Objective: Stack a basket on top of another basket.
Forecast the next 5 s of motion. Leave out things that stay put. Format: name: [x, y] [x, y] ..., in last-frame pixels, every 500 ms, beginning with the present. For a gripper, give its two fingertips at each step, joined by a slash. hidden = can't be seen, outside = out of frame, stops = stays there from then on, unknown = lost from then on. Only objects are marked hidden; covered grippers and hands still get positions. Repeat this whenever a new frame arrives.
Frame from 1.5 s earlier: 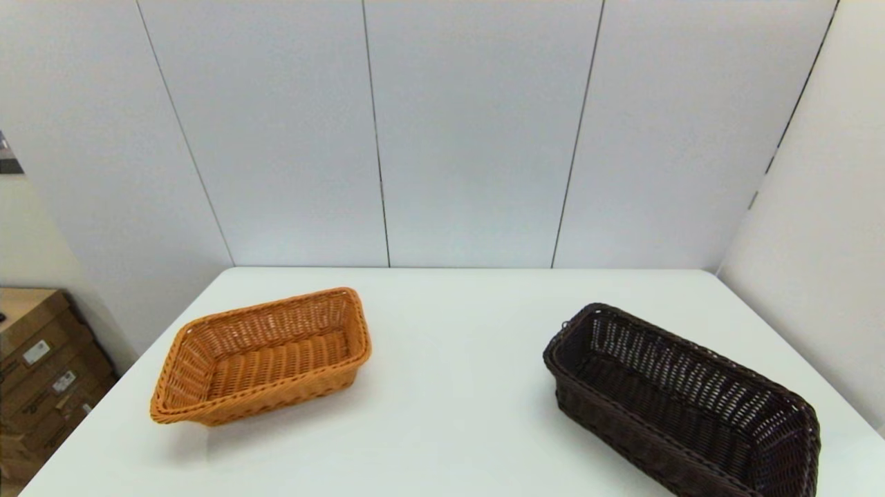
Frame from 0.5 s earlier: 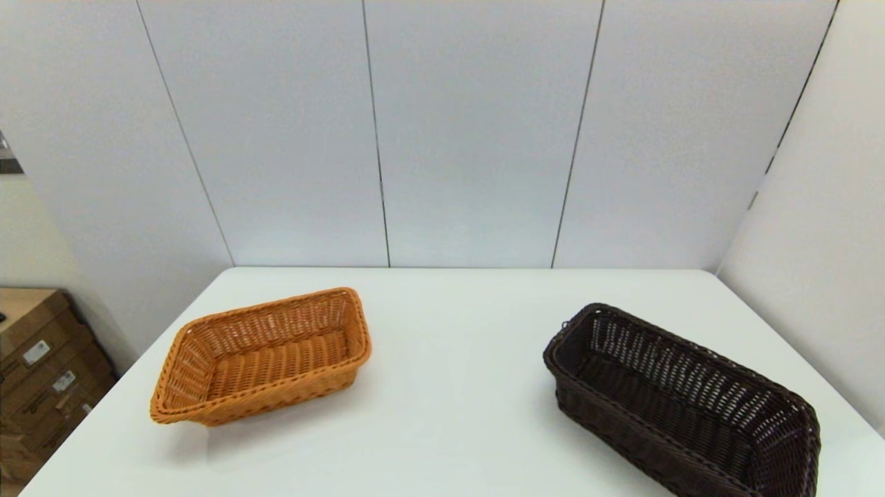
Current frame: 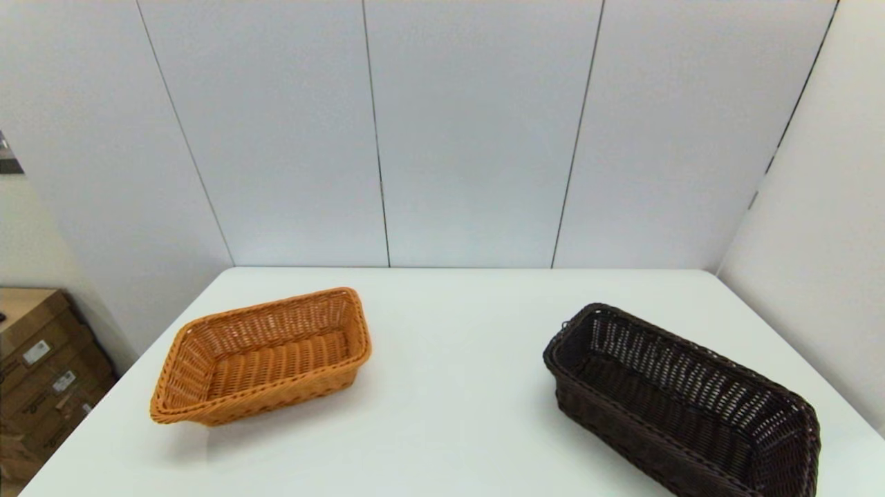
robot's left gripper: outside outside [14, 386]/[119, 379] [57, 375]/[151, 359] [91, 394]/[175, 371] [124, 391]/[199, 363] [133, 392]/[204, 364] [148, 399]/[214, 372] [163, 403]/[211, 383] [182, 392]/[198, 384] [202, 384]/[217, 377]

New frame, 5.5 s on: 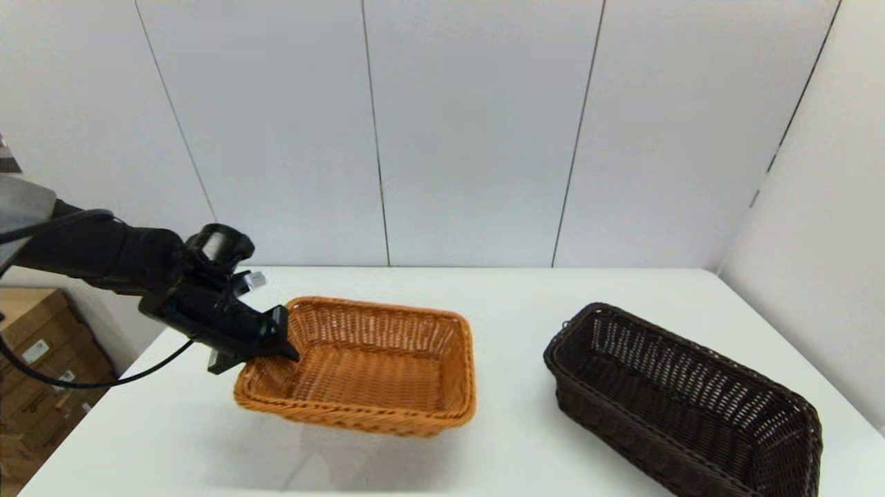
orange wicker basket: [359, 367] [393, 364] [411, 368] [418, 372] stops
robot's left gripper: [284, 362]/[295, 357] [322, 359]/[331, 354] [332, 365]/[342, 360] [339, 369]/[349, 364] [340, 370]/[350, 365] [341, 372]/[351, 367] [326, 374]/[359, 358] [297, 332]/[345, 309] [173, 368]/[244, 359] outside outside

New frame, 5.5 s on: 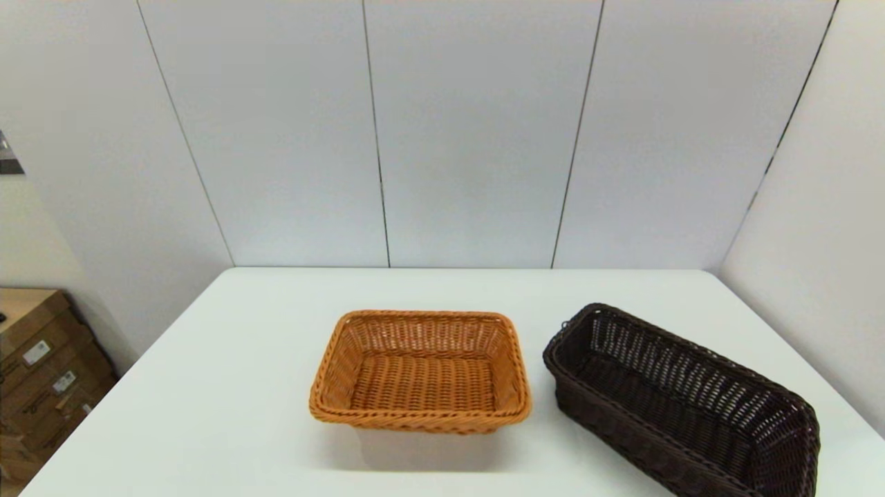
robot's right gripper: outside outside outside outside outside outside outside outside outside outside [810, 392]/outside

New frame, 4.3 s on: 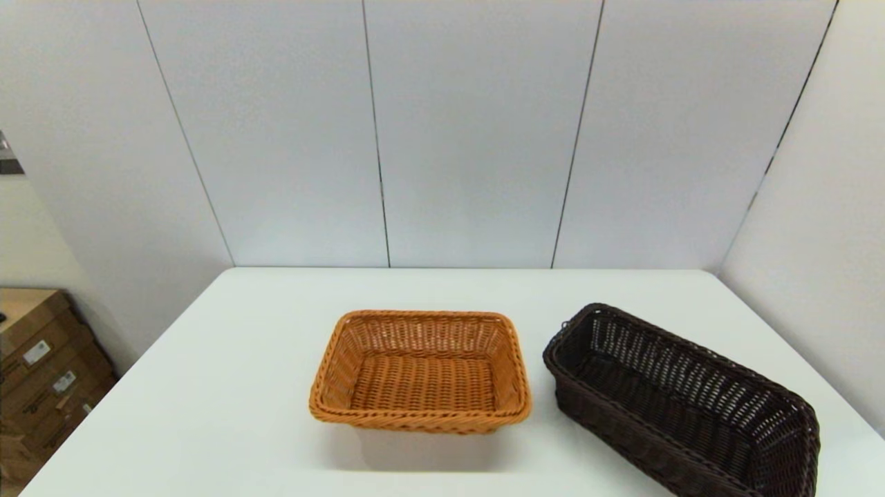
robot's right gripper: outside [856, 398]/outside [773, 435]/[857, 428] [756, 405]/[847, 422] [764, 396]/[859, 427] [761, 415]/[856, 446] [756, 442]/[853, 479] [740, 439]/[834, 486] [729, 443]/[823, 492] [741, 449]/[809, 485] [767, 453]/[781, 461]

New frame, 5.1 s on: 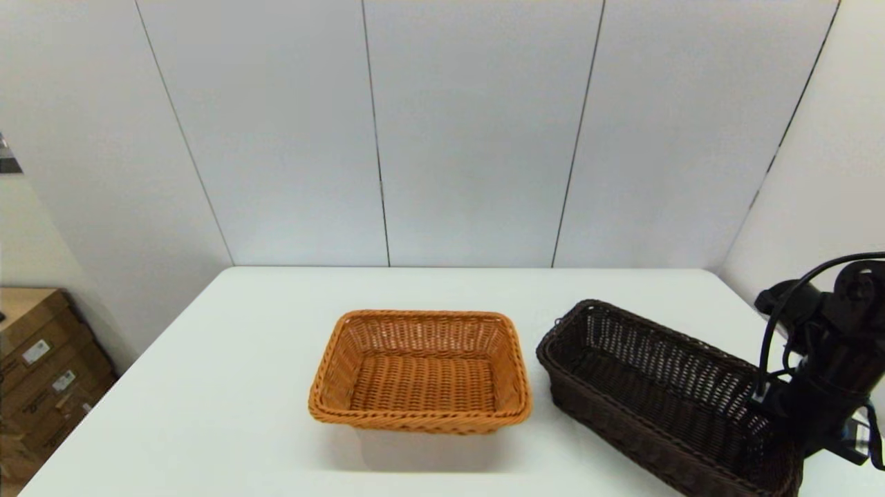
dark brown wicker basket: [673, 402] [702, 381] [697, 376] [691, 372] [646, 403] [570, 386] [481, 368] [446, 362] [431, 357] [416, 351] [399, 341]
robot's right gripper: [768, 450]/[782, 458] [795, 407]/[808, 415] [827, 376]/[840, 383] [803, 362]/[814, 368] [728, 376]/[736, 379] [650, 359]/[658, 361] [573, 341]/[582, 344] [528, 342]/[538, 344] [519, 344]/[528, 346] [509, 330]/[518, 331] [492, 324]/[502, 326]

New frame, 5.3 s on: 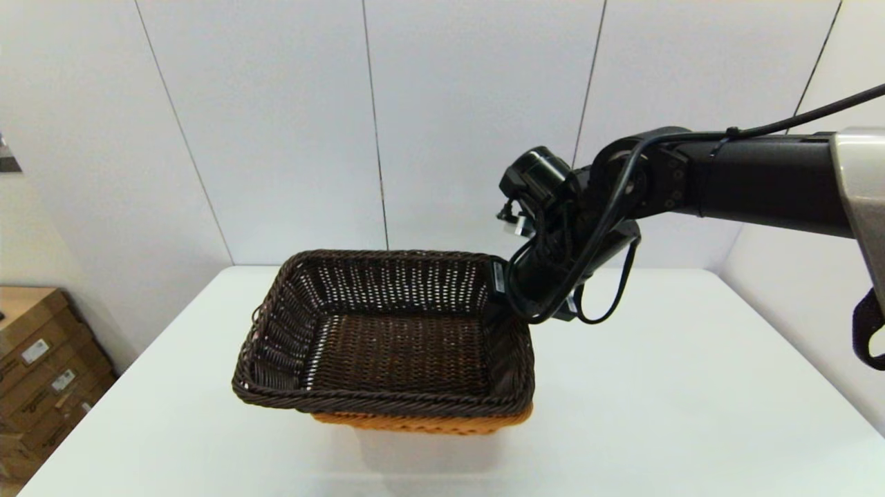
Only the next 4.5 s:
dark brown wicker basket: [390, 335] [388, 333] [398, 323] [405, 322] [408, 330] [413, 336] [418, 342] [420, 346] stops
robot's right gripper: [486, 322]/[494, 324] [481, 320]/[490, 322] [487, 311]/[495, 313] [491, 310]/[499, 312] [491, 316]/[499, 318] [495, 322]/[503, 323] [498, 324]/[506, 326] [500, 330]/[508, 331] [500, 335]/[508, 336] [495, 337]/[514, 339]

